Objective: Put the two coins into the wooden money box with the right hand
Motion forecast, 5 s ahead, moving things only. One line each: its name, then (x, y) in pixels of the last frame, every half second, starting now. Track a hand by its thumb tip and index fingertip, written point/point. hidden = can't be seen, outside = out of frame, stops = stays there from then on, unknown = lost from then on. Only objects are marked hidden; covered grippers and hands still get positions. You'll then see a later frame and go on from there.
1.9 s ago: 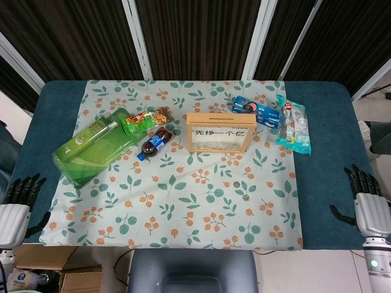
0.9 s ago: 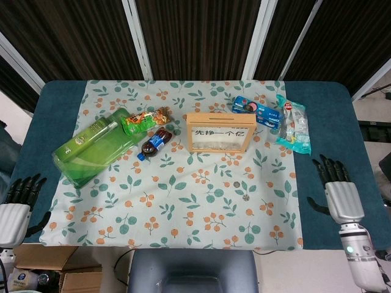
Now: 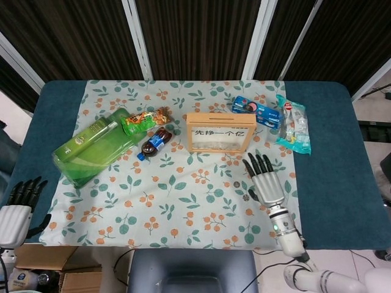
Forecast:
silver coin: (236, 184) (236, 184) (236, 184) (236, 184) (236, 184) (236, 184) (238, 187) (238, 189) (237, 187) (238, 186) (239, 171)
right robot hand: (250, 190)/(243, 161) (243, 193)/(240, 174) (241, 192)/(238, 177) (239, 191)/(237, 180) (238, 190)/(236, 182) (238, 190)/(236, 184) (238, 190)/(238, 186) (238, 192)/(237, 183) (237, 189)/(237, 185) (238, 187)/(238, 184) (239, 172)/(240, 169)

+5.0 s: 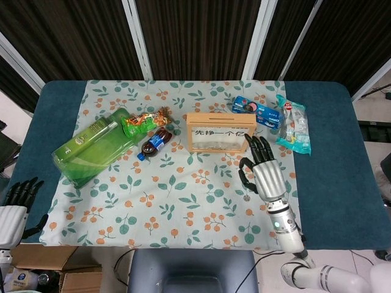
silver coin: (239, 170) (232, 129) (226, 114) (222, 117) hidden hidden hidden hidden hidden hidden hidden
right robot hand: (239, 171)/(240, 168) (232, 130)/(232, 127) (226, 115)/(226, 112) (222, 119)/(222, 115) (224, 119)/(219, 97) (240, 138)/(234, 106) (263, 188)/(257, 151) (257, 205)/(249, 172) (248, 207)/(241, 177) (247, 206)/(243, 187) (248, 204)/(246, 195)

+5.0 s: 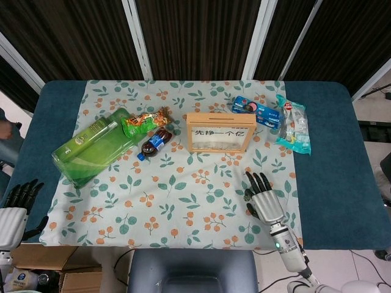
silver coin: (246, 198) (246, 198) (247, 199) (248, 200) (249, 201) (249, 201) (249, 201) (249, 200) (251, 181) (243, 135) (230, 114)
right robot hand: (248, 204)/(246, 195) (248, 203)/(246, 195) (248, 202)/(247, 197) (249, 203)/(247, 198) (249, 204)/(247, 197) (248, 204)/(248, 198) (248, 203)/(248, 199) (248, 201)/(249, 198) (250, 183)/(252, 179) (243, 137)/(244, 133) (230, 116)/(231, 112)

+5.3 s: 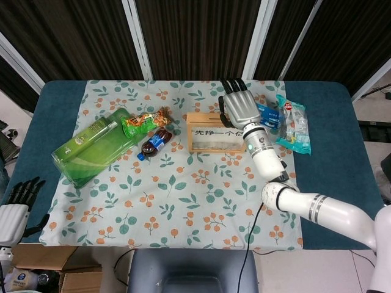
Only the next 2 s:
right robot hand: (221, 115)/(222, 112) (222, 118)/(222, 115) (222, 120)/(221, 110) (239, 134)/(234, 95) (299, 173)/(301, 132)

